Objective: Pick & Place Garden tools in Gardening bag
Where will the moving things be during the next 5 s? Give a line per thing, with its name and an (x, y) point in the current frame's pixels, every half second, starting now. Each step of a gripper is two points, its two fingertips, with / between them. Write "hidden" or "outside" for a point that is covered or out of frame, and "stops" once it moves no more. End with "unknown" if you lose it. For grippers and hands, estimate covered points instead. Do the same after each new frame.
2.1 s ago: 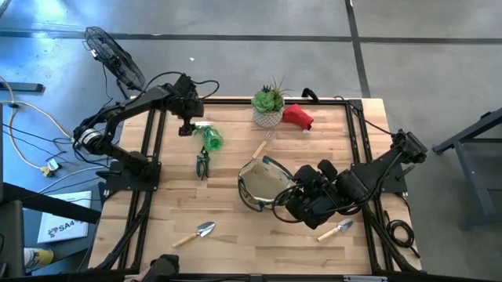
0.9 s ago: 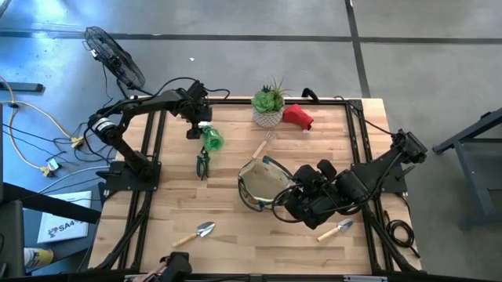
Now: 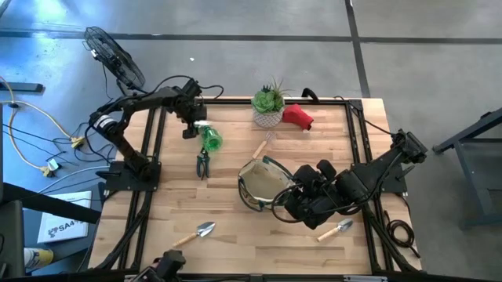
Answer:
green spray bottle: (209, 136) (211, 129) (213, 125) (213, 123) (214, 128) (218, 140) (221, 152) (221, 156) (231, 167) (239, 165) (247, 162)
robot's left gripper: (199, 121)/(198, 134) (202, 122)/(201, 134) (201, 122)/(201, 129) (200, 122)/(200, 126) (200, 125)/(200, 128) (209, 123)/(208, 127) (226, 138)/(224, 143) (238, 148)/(236, 153) (240, 140)/(238, 145) (246, 130)/(245, 135) (247, 131)/(246, 136)
robot's right gripper: (291, 186)/(296, 180) (290, 187)/(296, 180) (288, 188)/(294, 181) (288, 188)/(294, 181) (289, 191)/(295, 184) (298, 198)/(305, 192) (312, 195)/(319, 192) (312, 196)/(319, 192) stops

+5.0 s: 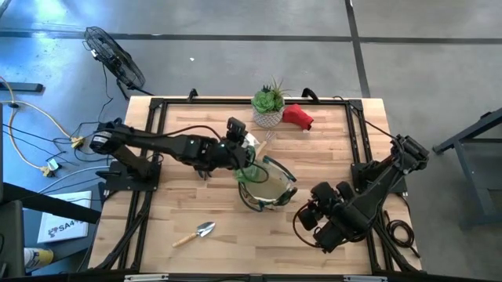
green spray bottle: (247, 162) (252, 161) (257, 161) (260, 159) (262, 159) (263, 160) (261, 164) (257, 159) (256, 159) (256, 161) (255, 165)
robot's left gripper: (247, 131)/(246, 136) (253, 131)/(251, 135) (262, 132)/(259, 135) (263, 128)/(261, 132) (265, 131)/(263, 134) (269, 135)/(267, 139) (265, 139)/(262, 142) (259, 131)/(257, 134) (260, 130)/(258, 134) (260, 132)/(258, 135) (259, 135)/(257, 139)
robot's right gripper: (309, 199)/(316, 194) (309, 201)/(316, 196) (309, 201)/(316, 196) (309, 202)/(315, 197) (308, 205)/(315, 200) (307, 206)/(313, 201) (290, 218)/(292, 210) (280, 210)/(280, 201) (277, 205)/(276, 196) (277, 210)/(277, 202) (277, 205)/(277, 205)

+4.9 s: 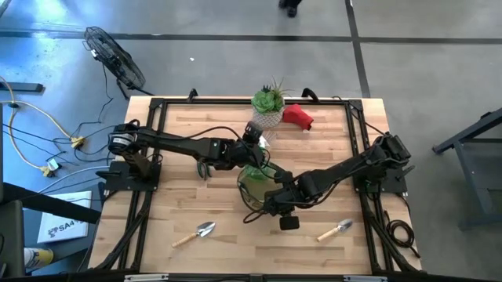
green spray bottle: (256, 164) (254, 168) (254, 170) (254, 169) (255, 172) (257, 179) stops
robot's left gripper: (259, 134)/(257, 138) (260, 139)/(258, 143) (262, 140)/(256, 147) (263, 144)/(256, 151) (264, 159)/(257, 164) (264, 164)/(257, 169) (253, 139)/(252, 150) (228, 125)/(229, 139) (225, 122)/(225, 135) (226, 125)/(227, 137) (239, 134)/(239, 145)
robot's right gripper: (277, 205)/(277, 205) (277, 205)/(277, 205) (276, 205)/(276, 205) (276, 205)/(276, 205) (276, 204)/(276, 204) (276, 204)/(276, 204) (277, 206)/(277, 206) (277, 208)/(277, 205) (277, 209)/(277, 201) (274, 201)/(274, 193) (270, 209)/(270, 200)

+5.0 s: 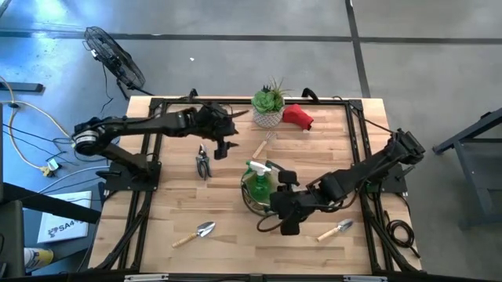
robot's left gripper: (239, 134)/(239, 145) (250, 144)/(248, 156) (254, 154)/(251, 166) (250, 157)/(246, 169) (248, 160)/(245, 171) (249, 162)/(248, 173) (253, 164)/(252, 174) (255, 165)/(253, 175) (256, 167)/(254, 172) stops

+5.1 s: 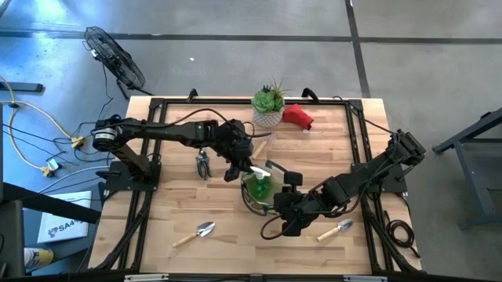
green spray bottle: (260, 184) (260, 181) (258, 187) (257, 193) (257, 196) stops
robot's left gripper: (254, 168)/(253, 171) (257, 164)/(256, 167) (257, 171)/(256, 174) (258, 179)/(256, 182) (260, 184)/(258, 187) (261, 184)/(259, 187) (263, 178)/(260, 184) (264, 176)/(260, 185) (257, 160)/(254, 170) (239, 151)/(239, 161) (232, 150)/(232, 160)

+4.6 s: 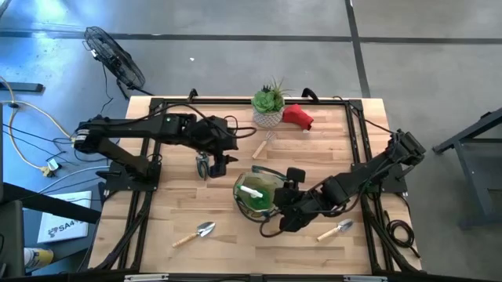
robot's left gripper: (238, 149)/(238, 159) (232, 148)/(232, 158) (232, 151)/(231, 161) (228, 148)/(227, 164) (228, 143)/(221, 165) (229, 140)/(222, 161) (229, 151)/(220, 171) (230, 150)/(220, 170) (230, 150)/(221, 170) (229, 152)/(220, 171) (223, 160)/(211, 178)
robot's right gripper: (273, 201)/(274, 193) (273, 201)/(275, 193) (273, 202)/(275, 193) (274, 204)/(275, 195) (286, 239)/(285, 230) (317, 236)/(316, 230) (331, 243)/(330, 237) (327, 239)/(326, 234) (326, 240)/(325, 236) (324, 239)/(325, 236) (303, 226)/(303, 223)

